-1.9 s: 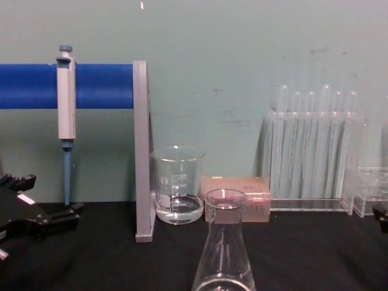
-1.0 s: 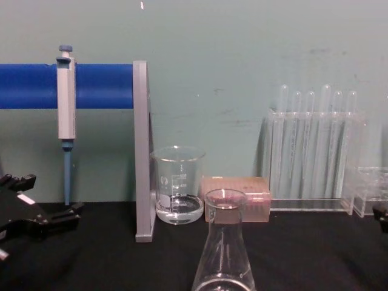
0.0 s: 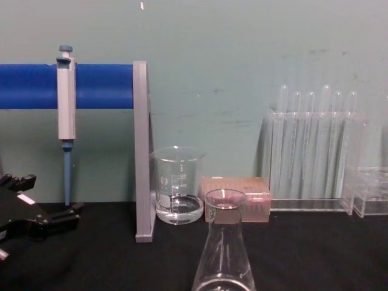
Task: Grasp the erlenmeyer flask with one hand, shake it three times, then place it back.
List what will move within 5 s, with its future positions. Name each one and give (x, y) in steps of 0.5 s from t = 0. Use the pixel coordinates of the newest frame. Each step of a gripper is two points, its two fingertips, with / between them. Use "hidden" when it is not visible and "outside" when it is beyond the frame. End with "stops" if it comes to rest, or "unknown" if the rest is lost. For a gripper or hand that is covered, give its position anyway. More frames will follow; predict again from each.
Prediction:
robot's right gripper: outside (360, 213)/outside (312, 224)/(341, 195) (271, 233)/(297, 201) (239, 232)/(265, 202) (213, 230)/(238, 202) (198, 229)/(224, 201) (201, 228)/(226, 200) (203, 228)/(229, 201) (203, 228)/(228, 201) (204, 225)/(226, 203)

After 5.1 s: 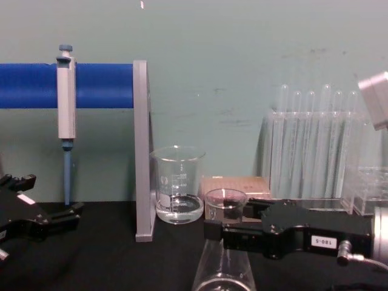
glass erlenmeyer flask: (224, 255) (225, 254) (224, 253) (241, 217) (281, 180) (269, 180) (241, 189) (214, 197) (200, 200) (253, 184) (344, 172)
robot's right gripper: (205, 224)/(225, 204) (210, 219)/(221, 207) (209, 220)/(221, 207) (226, 172)/(240, 163) (271, 126)/(290, 120) (303, 118)/(325, 115) (285, 126)/(307, 121) (202, 141)/(222, 133) (185, 144)/(204, 134) (239, 132)/(259, 124) (334, 120)/(357, 115)

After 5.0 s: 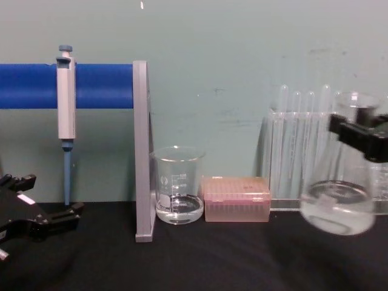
glass erlenmeyer flask: (344, 172) (377, 172) (317, 175) (247, 182) (223, 190) (269, 177) (335, 168) (363, 170) (318, 179) (263, 193) (246, 202)
robot's right gripper: (334, 120)/(357, 115) (375, 120)/outside (313, 122)/(334, 117) (233, 129)/(253, 121) (205, 136)/(224, 127) (247, 122)/(267, 114) (351, 114)/(373, 107) (375, 118)/outside (317, 124)/(338, 118) (249, 137)/(269, 130) (233, 145)/(252, 137)

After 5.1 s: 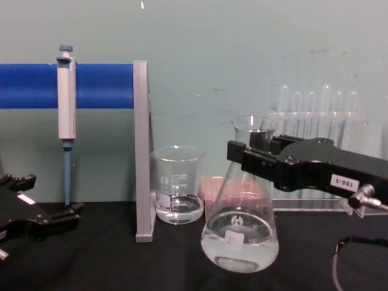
glass erlenmeyer flask: (244, 203) (243, 224) (242, 239) (242, 247) (243, 251) (244, 254) (245, 255) (245, 255) (244, 255) (243, 256) (242, 257)
robot's right gripper: (232, 146)/(251, 138) (229, 168)/(247, 159) (226, 190)/(243, 180) (226, 205)/(242, 194) (226, 213)/(243, 203) (226, 220)/(242, 209) (228, 221)/(244, 211) (228, 221)/(244, 211) (228, 222)/(244, 212) (220, 227)/(251, 208) (218, 229)/(254, 207)

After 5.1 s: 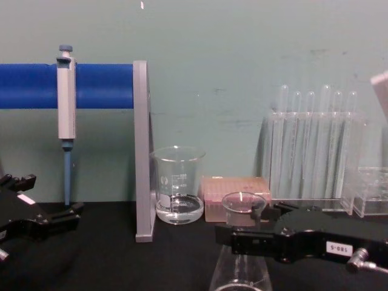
robot's right gripper: (218, 229)/(254, 207) (217, 234)/(252, 210) (226, 248)/(260, 221) (265, 261)/(296, 231) (313, 228)/(351, 207) (318, 179)/(364, 163) (342, 189)/outside (345, 211)/outside stops

